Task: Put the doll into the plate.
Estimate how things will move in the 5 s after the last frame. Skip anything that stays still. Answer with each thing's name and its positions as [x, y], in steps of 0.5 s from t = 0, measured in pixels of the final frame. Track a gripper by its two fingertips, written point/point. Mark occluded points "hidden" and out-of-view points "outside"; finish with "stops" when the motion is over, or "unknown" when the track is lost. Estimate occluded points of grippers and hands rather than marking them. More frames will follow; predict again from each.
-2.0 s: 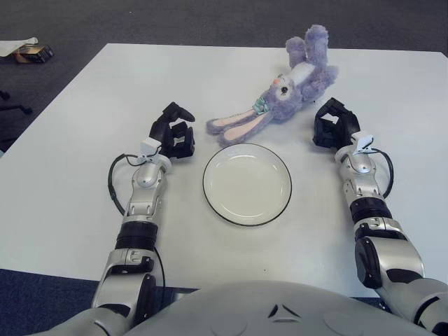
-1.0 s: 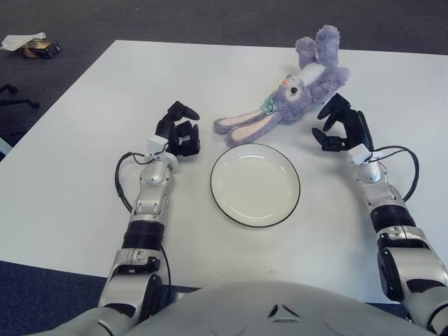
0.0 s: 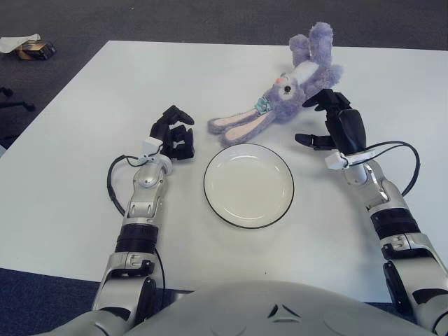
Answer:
right gripper: [295, 136]/[303, 106] [296, 134]/[298, 90] [299, 128]/[296, 81] [299, 126]/[290, 78] [299, 124]/[282, 78] [301, 122]/[276, 79] [300, 120]/[273, 80] [295, 118]/[271, 80] [289, 120]/[266, 83] [285, 124]/[265, 88] [284, 124]/[268, 90]

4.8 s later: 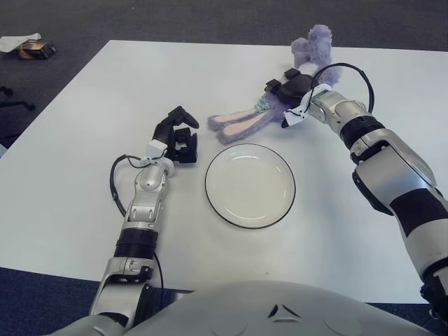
purple plush rabbit doll: [293, 91] [297, 92] [301, 93] [304, 93] [305, 84] [301, 67] [306, 56] [292, 69] [273, 99] [277, 122] [279, 143]
right gripper: [283, 126]/[265, 90] [287, 122]/[271, 90] [290, 118]/[276, 92] [294, 118]/[278, 92] [294, 112]/[279, 82] [290, 100]/[273, 64] [292, 91]/[278, 55] [291, 100]/[273, 61] [290, 122]/[265, 81] [304, 143]/[266, 104] [313, 161]/[266, 123]

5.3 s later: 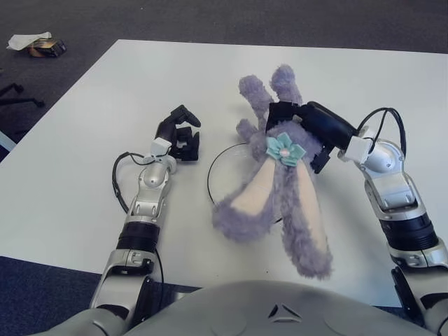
purple plush rabbit doll: [279, 153] [280, 162] [279, 167] [274, 172] [272, 174] [270, 173] [270, 171] [274, 155] [277, 138] [281, 122] [287, 103]
white plate with dark rim: [252, 185] [252, 185] [249, 190] [246, 195] [244, 197] [242, 197] stops
right gripper: [314, 169]/[266, 132] [313, 176]/[264, 147] [312, 182]/[260, 162] [305, 189]/[253, 173] [302, 192]/[250, 176] [300, 190]/[249, 176] [299, 189]/[249, 175] [300, 174]/[254, 155] [301, 159]/[259, 134] [300, 145]/[263, 116] [301, 131]/[268, 97]

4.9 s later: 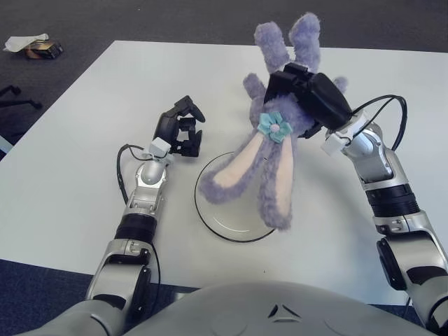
purple plush rabbit doll: [284, 109] [297, 81] [302, 72] [309, 66] [315, 61] stops
white plate with dark rim: [241, 197] [236, 196] [234, 199] [237, 198] [239, 198] [240, 198] [241, 198] [241, 197] [243, 196] [246, 193] [249, 190]
left gripper: [201, 130]/[204, 122] [196, 134]/[200, 124] [196, 148]/[201, 134] [193, 156]/[199, 144] [208, 167]/[214, 153] [217, 170]/[220, 154] [226, 172]/[227, 153] [231, 175]/[232, 153] [235, 175]/[236, 153] [240, 173]/[241, 151] [245, 171]/[246, 149]
right gripper: [300, 136]/[265, 103] [305, 114]/[277, 73] [306, 109]/[283, 66] [308, 103]/[288, 59] [309, 97]/[293, 54] [311, 97]/[294, 53] stops

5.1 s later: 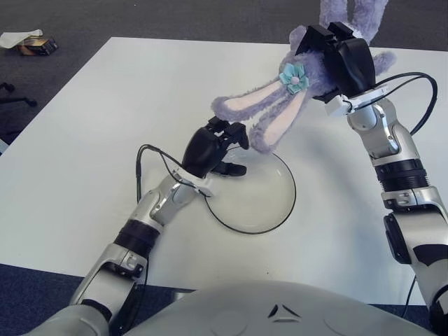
purple plush rabbit doll: [318, 61] [318, 61] [317, 62] [317, 63] [317, 63] [317, 63] [318, 64] [319, 64] [320, 65] [318, 67] [312, 69]
white plate with dark rim: [250, 190] [253, 171] [254, 159] [256, 154] [257, 149] stops
left gripper: [246, 170]/[247, 148] [250, 164]/[250, 143] [253, 157]/[252, 137] [255, 152]/[255, 133] [255, 148]/[256, 130] [255, 146]/[253, 123] [254, 144]/[247, 114] [251, 137]/[239, 104] [245, 130]/[233, 105] [231, 123]/[225, 101] [201, 114]/[202, 95]

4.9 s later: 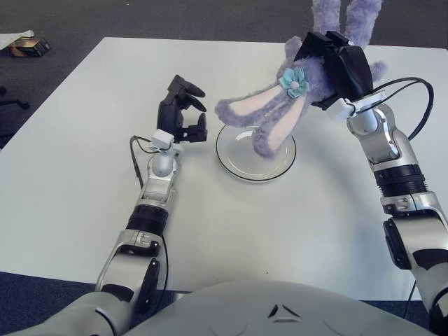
purple plush rabbit doll: [314, 68] [304, 74] [292, 88] [280, 103] [267, 118] [258, 130] [255, 141] [254, 146] [259, 147] [266, 142] [269, 136]
white plate with dark rim: [256, 148] [257, 148] [258, 149] [258, 149] [258, 149] [250, 154] [248, 156] [247, 158] [251, 153] [258, 144] [262, 139]
left gripper: [204, 114]/[204, 95] [193, 112]/[193, 96] [191, 111]/[191, 97] [193, 110]/[193, 98] [194, 110]/[194, 98] [196, 114]/[196, 101] [198, 116]/[198, 103] [200, 117]/[200, 104] stops
right gripper: [311, 104]/[294, 60] [307, 110]/[286, 65] [300, 120]/[274, 79] [292, 133]/[262, 94] [284, 145]/[250, 109] [278, 154]/[239, 124] [278, 164]/[236, 138] [278, 172]/[236, 147] [280, 175]/[239, 150] [279, 176]/[242, 148] [276, 176]/[239, 141]

